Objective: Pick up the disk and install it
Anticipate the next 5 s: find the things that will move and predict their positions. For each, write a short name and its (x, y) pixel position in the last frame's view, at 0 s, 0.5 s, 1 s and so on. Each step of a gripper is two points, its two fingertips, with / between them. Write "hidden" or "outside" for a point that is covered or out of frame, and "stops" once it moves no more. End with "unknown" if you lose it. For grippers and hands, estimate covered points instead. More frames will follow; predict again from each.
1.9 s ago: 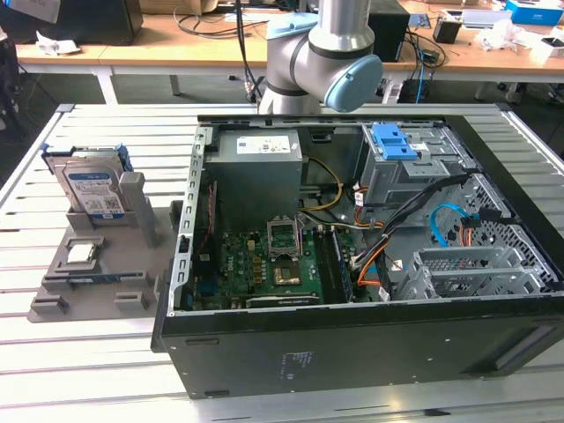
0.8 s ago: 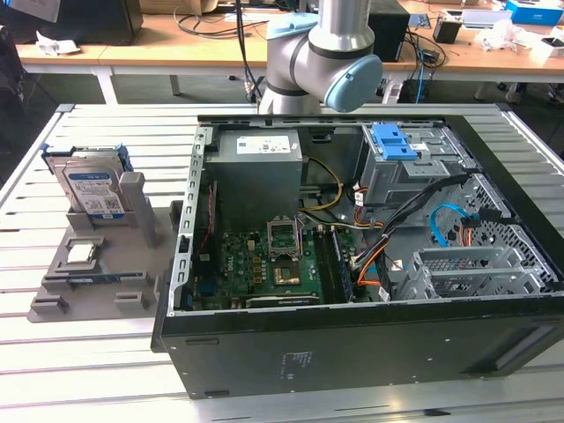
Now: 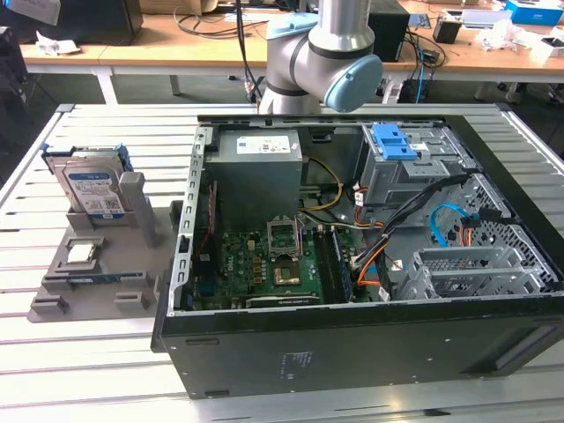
gripper: (26, 127)/(5, 153) (26, 127)/(6, 153) (36, 122)/(17, 147) (45, 119)/(27, 143) (49, 118)/(32, 142) (53, 119)/(36, 143) (57, 121)/(40, 144) (60, 122)/(43, 146) (62, 124)/(46, 148) (65, 128)/(49, 151) (68, 133)/(53, 157)

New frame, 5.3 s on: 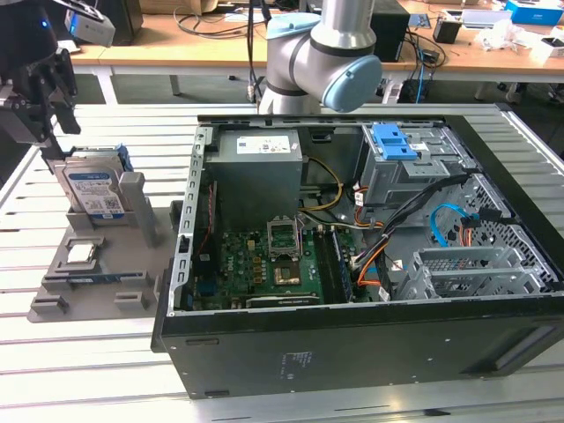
gripper: (72, 135)/(57, 159) (78, 138)/(64, 161) (78, 139)/(63, 161) (80, 144)/(67, 167) (83, 148)/(72, 170) (86, 153)/(76, 176) (89, 160)/(79, 182) (90, 161)/(80, 183) (91, 164)/(82, 187) stops

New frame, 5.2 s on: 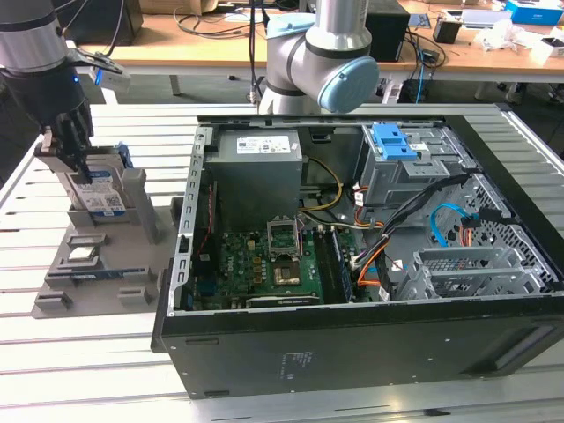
hard disk in blue caddy: (95, 183) (95, 183) (95, 183) (95, 183) (94, 181) (93, 178) (92, 175) (91, 171) (90, 168) (88, 162) (86, 158)
gripper: (90, 171)/(85, 184) (90, 171)/(85, 183) (90, 171)/(85, 183) (90, 172)/(85, 184) (89, 169)/(84, 181) (88, 166)/(83, 178) (86, 162)/(81, 174) (84, 159)/(79, 171) (83, 155)/(77, 167) (81, 149)/(75, 161) (80, 144)/(74, 156)

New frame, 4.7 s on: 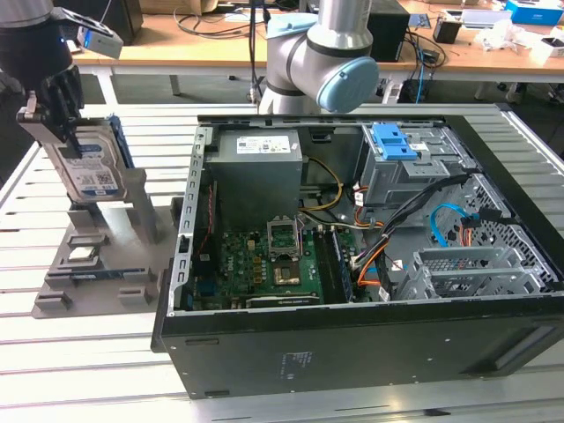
hard disk in blue caddy: (87, 160) (85, 155) (83, 149) (80, 144) (77, 136) (73, 129) (70, 120) (66, 112) (63, 104) (60, 96) (56, 87)
gripper: (80, 147)/(75, 159) (79, 141)/(73, 153) (76, 136)/(71, 148) (74, 130)/(68, 142) (70, 123)/(64, 135) (66, 114)/(60, 126) (62, 104)/(55, 116) (58, 94)/(50, 106) (54, 87)/(47, 98) (51, 79)/(43, 90) (46, 69)/(38, 80)

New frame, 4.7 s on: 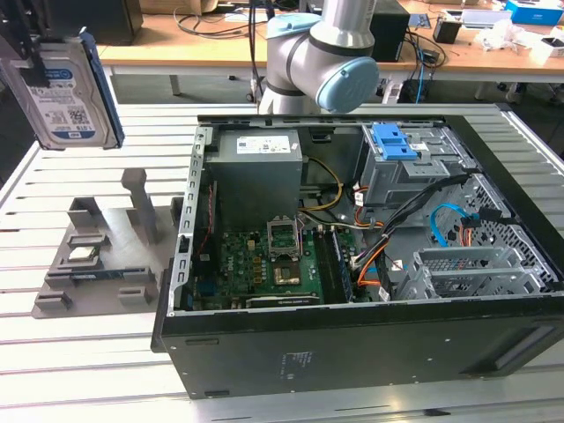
hard disk in blue caddy: (58, 93) (54, 83) (50, 73) (46, 63) (42, 53) (37, 41) (32, 28) (27, 16) (22, 4) stops
gripper: (49, 76)/(41, 87) (44, 65)/(36, 75) (40, 55)/(31, 66) (34, 41)/(24, 51) (29, 30)/(19, 40) (23, 18)/(13, 28) (16, 1)/(5, 10) outside outside outside outside

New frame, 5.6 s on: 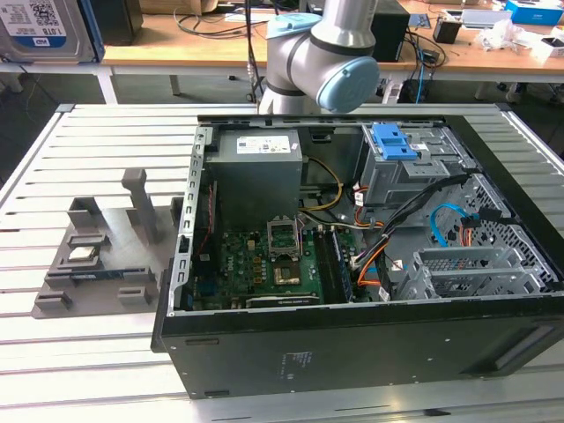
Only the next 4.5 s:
hard disk in blue caddy: (26, 0) (47, 0) (67, 0) (91, 0) (113, 0) (135, 0) (144, 0) (148, 0) (151, 0) (154, 1)

